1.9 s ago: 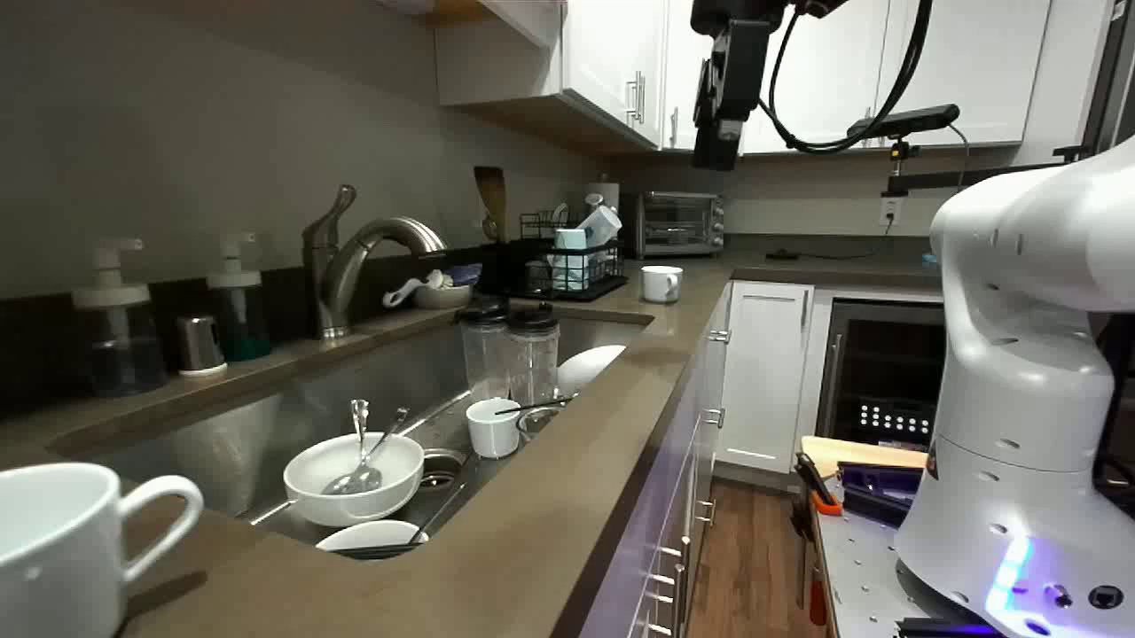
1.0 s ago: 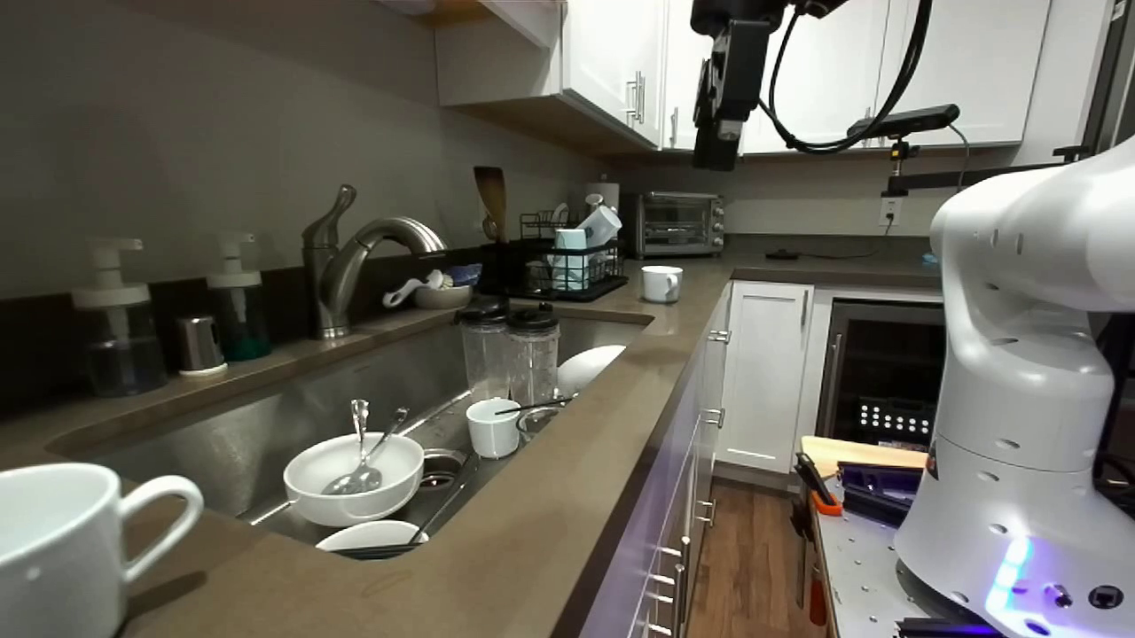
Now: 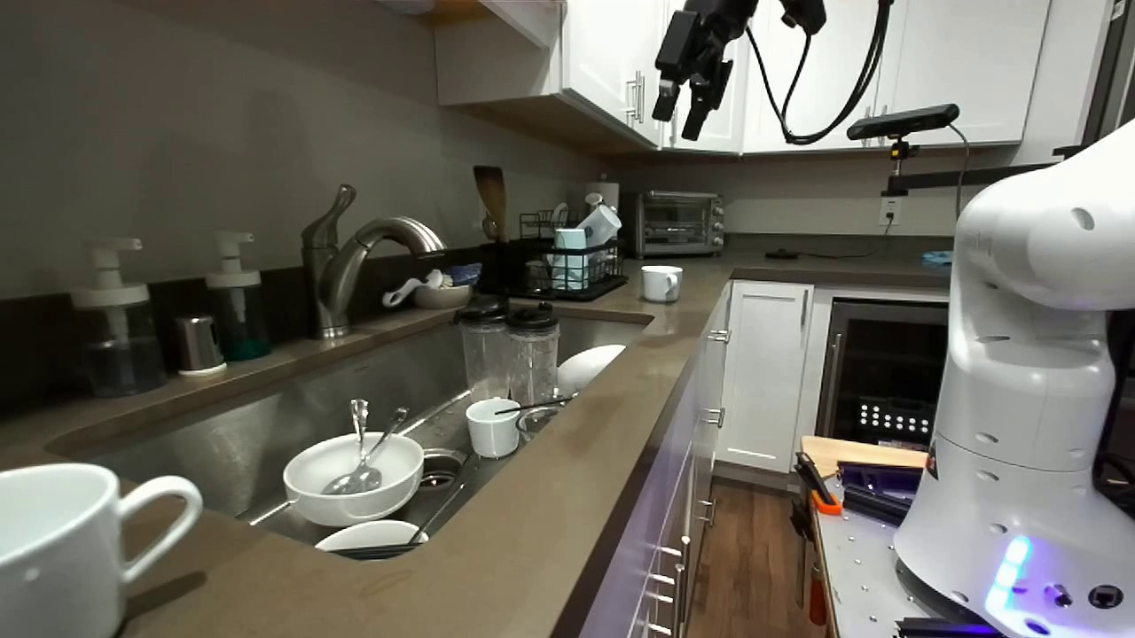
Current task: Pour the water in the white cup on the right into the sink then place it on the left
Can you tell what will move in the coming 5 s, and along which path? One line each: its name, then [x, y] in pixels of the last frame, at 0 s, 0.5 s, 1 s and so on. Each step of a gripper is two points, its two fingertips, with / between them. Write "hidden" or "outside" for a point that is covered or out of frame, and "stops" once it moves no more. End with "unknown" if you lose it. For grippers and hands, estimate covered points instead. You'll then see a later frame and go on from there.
gripper: [689, 140]/[662, 124] [690, 167]/[649, 154] [727, 180]/[681, 172] [741, 189]/[693, 184] [718, 194]/[674, 190] [712, 193]/[669, 189] [714, 210]/[671, 209] [714, 240]/[672, 240] [703, 262]/[662, 262] [696, 275]/[657, 278] [687, 278]/[650, 280]

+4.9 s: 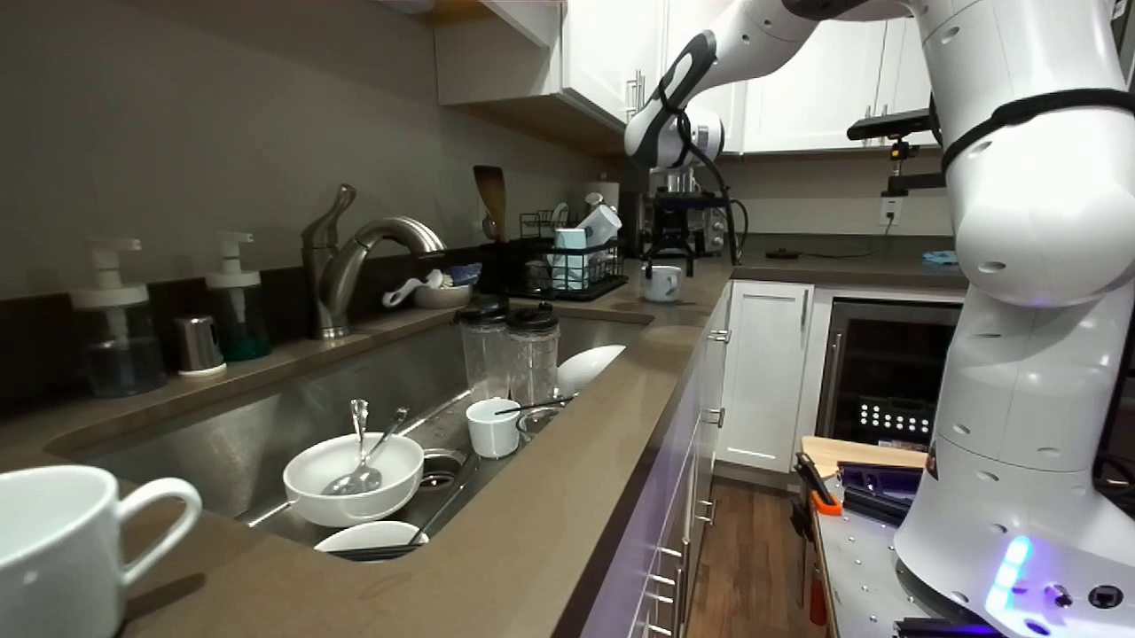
gripper: [689, 277]/[651, 280] [687, 279]/[649, 281] [687, 285]/[650, 288] [683, 294]/[647, 297] [673, 299]/[652, 301] [669, 301]/[653, 302] [660, 303]/[656, 303] [665, 300]/[651, 301] [671, 292]/[641, 294] [663, 295]/[648, 296] [659, 295]/[653, 296]

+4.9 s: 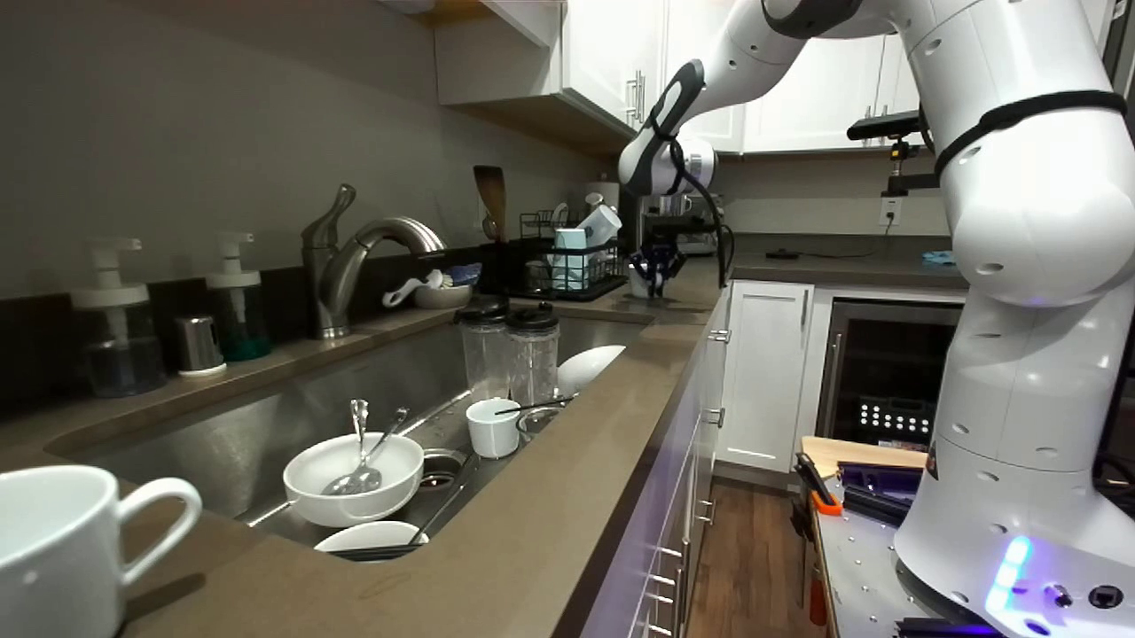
white cup: [649, 282] [657, 280] [667, 277] [674, 274] [672, 274] [671, 273] [664, 274] [652, 276] [634, 279] [619, 282] [612, 285]
gripper: [659, 295]/[653, 296] [664, 296]/[658, 296] [681, 298]/[675, 298] [690, 285]/[684, 286] [687, 282]/[681, 283] [690, 288]/[684, 289] [689, 290]/[683, 292] [680, 291]/[674, 293] [663, 293]/[659, 295] [644, 293]/[640, 296] [643, 298]/[639, 301]

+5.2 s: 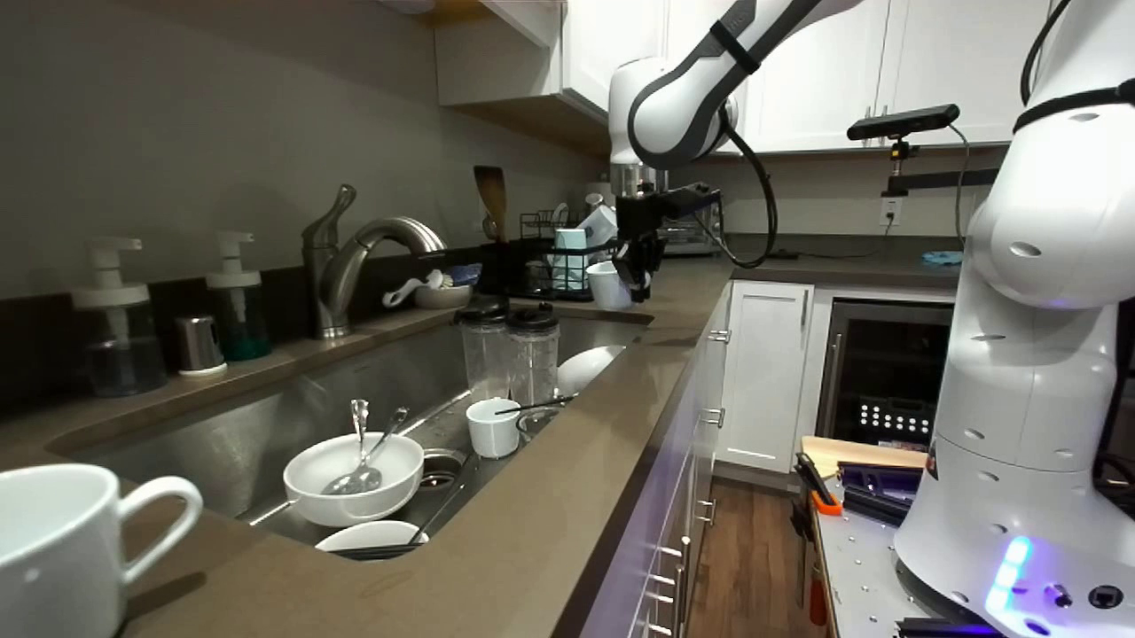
white cup: [612, 285] [609, 293] [589, 299] [589, 290] [585, 285] [585, 296] [584, 295] [581, 288] [575, 271] [570, 262] [566, 272]
gripper: [643, 298]/[639, 301] [642, 305]/[638, 308] [624, 311]/[620, 316] [629, 293]/[626, 299] [624, 284]/[622, 289] [623, 289]/[622, 294] [620, 284]/[621, 290] [617, 271]/[619, 278] [605, 245]/[609, 252] [596, 226]/[601, 233] [595, 233]/[602, 240]

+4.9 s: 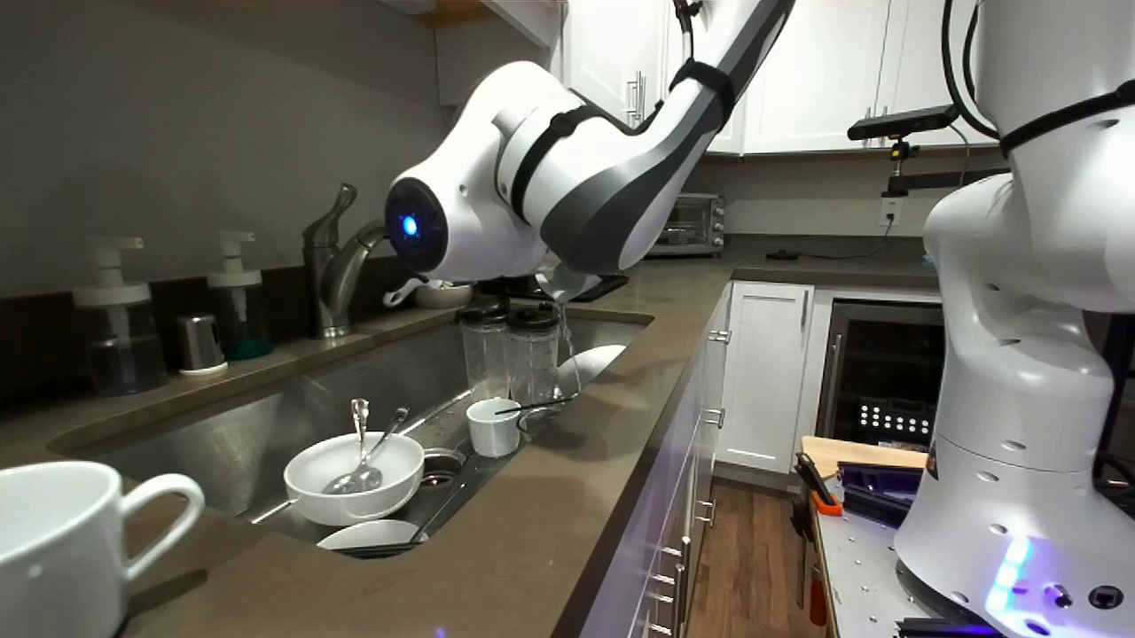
white cup: [567, 269] [562, 278] [562, 278] [562, 279] [556, 284] [541, 295] [526, 305] [494, 315] [461, 329] stops
gripper: [597, 231]/[603, 238] [594, 234]/[601, 242] [594, 234]/[601, 241] [594, 234]/[601, 241] [588, 244]/[596, 251] [575, 258]/[583, 265] [573, 274]/[581, 282] [534, 287]/[541, 296] [507, 308]/[515, 317] stops

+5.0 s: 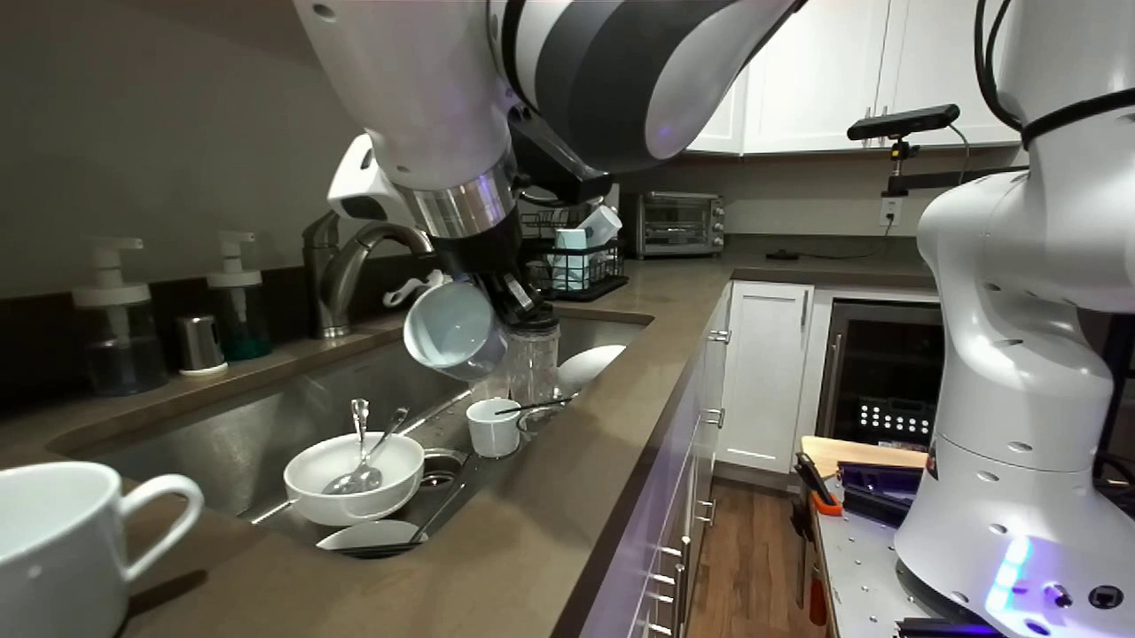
white cup: [456, 331] [451, 337] [408, 365] [353, 363] [268, 360] [224, 378] [214, 404] [206, 425] [200, 440] stops
gripper: [503, 308]/[510, 316] [500, 313]/[508, 322] [459, 348]/[467, 357] [422, 347]/[430, 356] [355, 339]/[365, 349] [306, 357]/[315, 367] [313, 385]/[323, 395] [307, 406]/[317, 416] stops

